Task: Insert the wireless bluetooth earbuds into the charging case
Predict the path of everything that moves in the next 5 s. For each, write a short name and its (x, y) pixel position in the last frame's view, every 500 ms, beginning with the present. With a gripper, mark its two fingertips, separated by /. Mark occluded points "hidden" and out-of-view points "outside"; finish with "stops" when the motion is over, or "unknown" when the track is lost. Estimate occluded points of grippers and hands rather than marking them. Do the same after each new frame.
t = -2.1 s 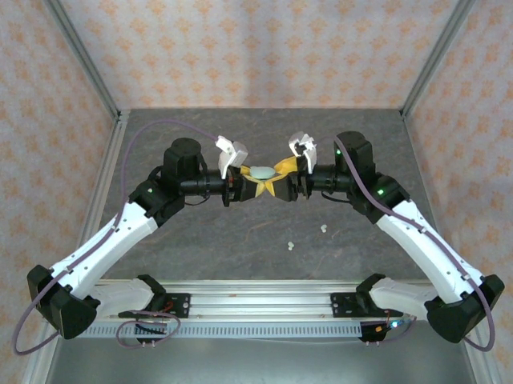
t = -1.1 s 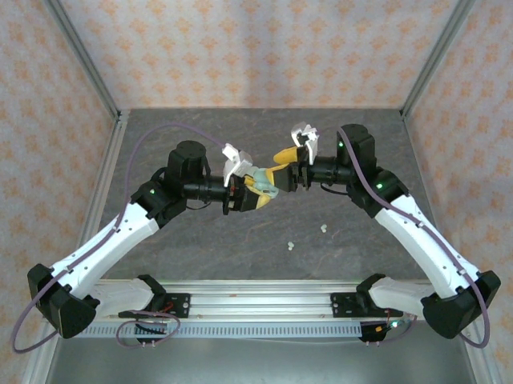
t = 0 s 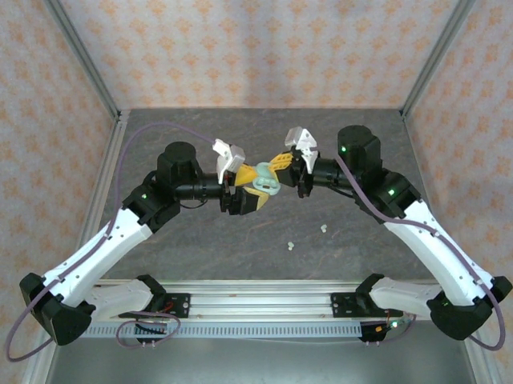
mint green charging case: (267, 179) (271, 181) (270, 181) (267, 182) (264, 182) (263, 180) (262, 178) (260, 180) (258, 185) stops
robot's left gripper: (260, 176)/(267, 195) (260, 174)/(267, 193) (268, 181)/(272, 194) (265, 182)/(268, 198) (262, 182)/(266, 199) (264, 185)/(267, 198) (264, 186)/(266, 196) (263, 184)/(265, 193) (258, 188)/(261, 197) (256, 192)/(259, 200) (255, 192)/(258, 200)
robot's right gripper: (270, 167)/(270, 165) (275, 171)/(276, 169) (273, 170)/(274, 168) (269, 172)/(270, 170) (267, 171)/(268, 170) (265, 172)/(266, 170) (263, 178)/(268, 167) (268, 173)/(277, 157) (310, 169)/(325, 168) (292, 225)/(301, 226) (288, 234)/(295, 234)

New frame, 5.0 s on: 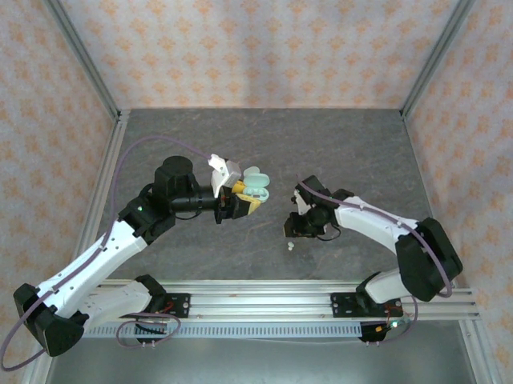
small mint earbud: (291, 246) (291, 246) (291, 246) (291, 242) (304, 241) (302, 239) (302, 239) (302, 239) (302, 240) (301, 240) (303, 220)
robot's right gripper: (288, 234)/(295, 234) (288, 241)/(296, 241) (289, 243)/(295, 243) (291, 239)/(294, 239) (304, 238)/(307, 238) (297, 232)/(308, 233) (307, 235)/(314, 237) (301, 234)/(308, 236) (300, 235)/(307, 237) (303, 235)/(305, 236) (308, 219)/(310, 220)

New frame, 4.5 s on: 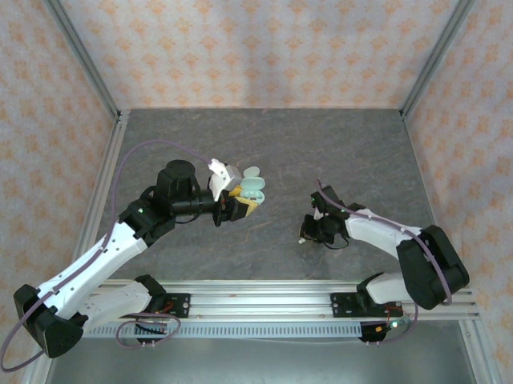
mint green charging case: (252, 190) (255, 186) (259, 182) (262, 181) (260, 181) stops
small mint earbud: (301, 240) (303, 220) (305, 200) (286, 187) (265, 185) (262, 184) hidden hidden hidden hidden hidden
robot's left gripper: (250, 195)/(254, 203) (251, 195)/(255, 203) (259, 189)/(263, 197) (263, 183)/(267, 192) (262, 182)/(266, 191) stops
robot's right gripper: (303, 235)/(305, 236) (308, 219)/(310, 219) (316, 189)/(318, 189) (286, 176)/(289, 176) (265, 173)/(268, 173) (261, 174)/(264, 174) (258, 175)/(261, 175) (253, 176)/(262, 176) (251, 176)/(261, 176) (252, 177)/(259, 178) (258, 175)/(263, 175)

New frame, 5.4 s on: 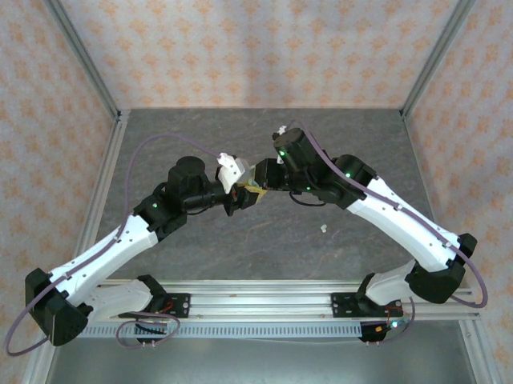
robot's right gripper: (258, 173)/(263, 173) (256, 177)/(261, 177) (252, 177)/(264, 178) (287, 154)/(299, 156) (328, 206)/(336, 210) (320, 216)/(326, 218) (318, 222)/(325, 223) (319, 218)/(327, 220) (321, 222)/(329, 223) stops

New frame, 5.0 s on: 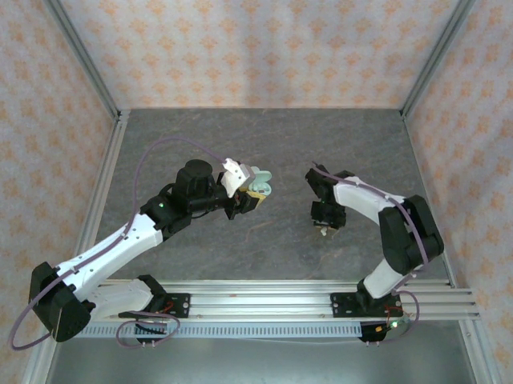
small mint earbud: (324, 231) (324, 231) (324, 231) (324, 232) (307, 207) (286, 190) (275, 192) (269, 192) stops
robot's right gripper: (322, 225)/(330, 226) (320, 225)/(328, 226) (320, 230)/(327, 231) (321, 229)/(325, 229) (306, 203)/(309, 204) (287, 186)/(289, 187) (277, 189)/(279, 189) (272, 187)/(274, 187) stops

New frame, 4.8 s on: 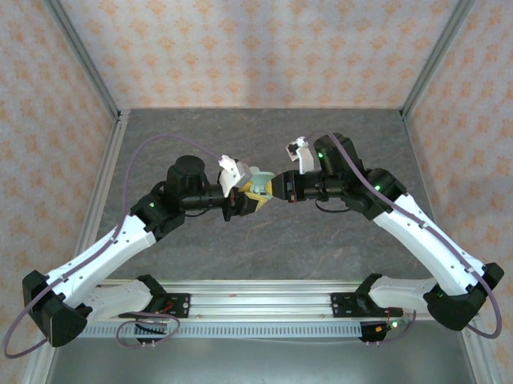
mint green charging case: (261, 186) (262, 186) (262, 186) (263, 186) (265, 186) (265, 183) (265, 179) (264, 178) (269, 174) (267, 181) (257, 198)
robot's left gripper: (261, 189)/(264, 198) (261, 189)/(264, 198) (261, 188)/(265, 197) (261, 189)/(265, 198) (263, 188)/(267, 197) (264, 185)/(267, 194) (265, 180)/(269, 188) (264, 177)/(269, 187) (242, 168)/(259, 195) (205, 175)/(232, 193) (188, 196)/(218, 203)
robot's right gripper: (269, 187)/(272, 187) (267, 188)/(273, 187) (271, 180)/(278, 180) (280, 165)/(291, 164) (271, 163)/(282, 166) (281, 177)/(290, 183) (272, 174)/(277, 182) (270, 176)/(273, 180) (275, 171)/(277, 175) (273, 178)/(276, 181) (259, 195)/(262, 198)

